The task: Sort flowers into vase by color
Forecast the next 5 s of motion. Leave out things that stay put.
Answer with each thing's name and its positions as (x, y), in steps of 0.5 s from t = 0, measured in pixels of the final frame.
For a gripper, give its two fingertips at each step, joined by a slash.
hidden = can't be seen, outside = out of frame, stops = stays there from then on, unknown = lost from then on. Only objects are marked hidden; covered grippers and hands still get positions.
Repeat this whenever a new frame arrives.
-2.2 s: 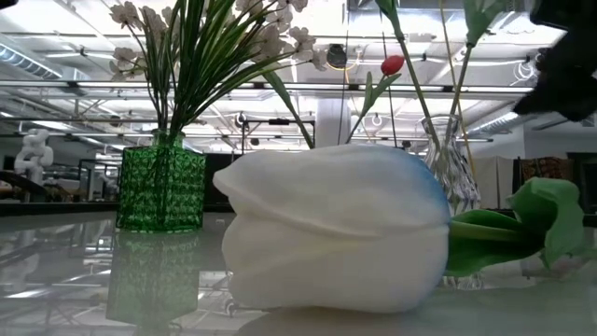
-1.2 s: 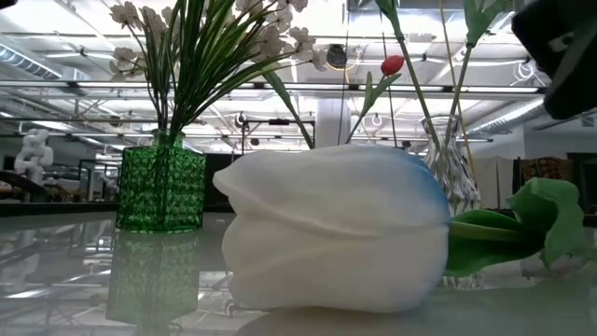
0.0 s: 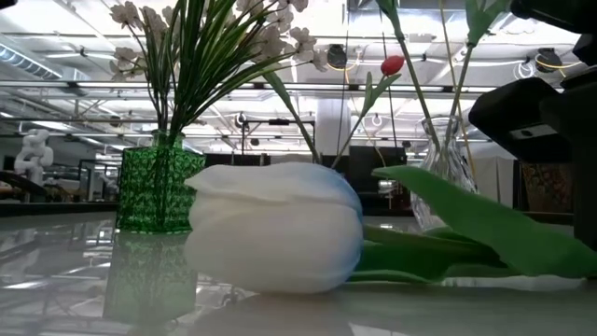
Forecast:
white and blue tulip: (364, 233) hidden hidden (448, 26) (438, 45) (428, 64) (421, 67) (413, 67) (400, 63) (387, 60) (384, 60)
robot's right gripper: (595, 265)/(589, 263) outside outside outside outside outside outside outside outside outside outside

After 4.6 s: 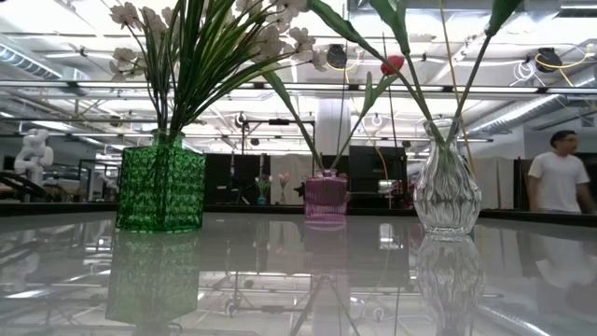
robot's left gripper: outside outside outside outside outside (106, 4)/(106, 4) (93, 40)/(92, 40) (91, 40)/(90, 40) (102, 44)/(102, 44) (120, 61)/(119, 61) (124, 65)/(123, 65)
robot's right gripper: outside outside outside outside (471, 39)/(471, 40) (472, 76)/(472, 76) (472, 78)/(472, 78) (472, 80)/(472, 80) (471, 77)/(471, 77) (468, 77)/(468, 77) (451, 84)/(451, 84)

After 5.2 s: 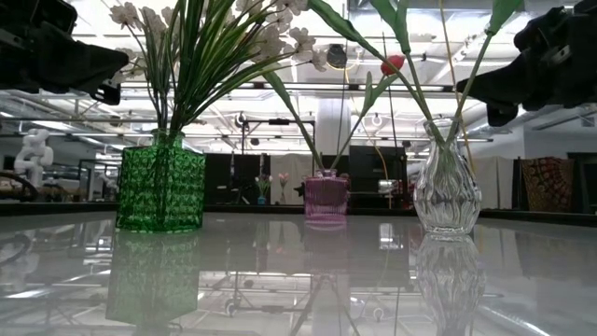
robot's left gripper: (123, 65)/(123, 65) (124, 63)/(123, 63) (125, 62)/(124, 62) (126, 63)/(125, 63) (137, 75)/(137, 74) stops
robot's right gripper: (456, 87)/(456, 87) (477, 75)/(477, 75) stops

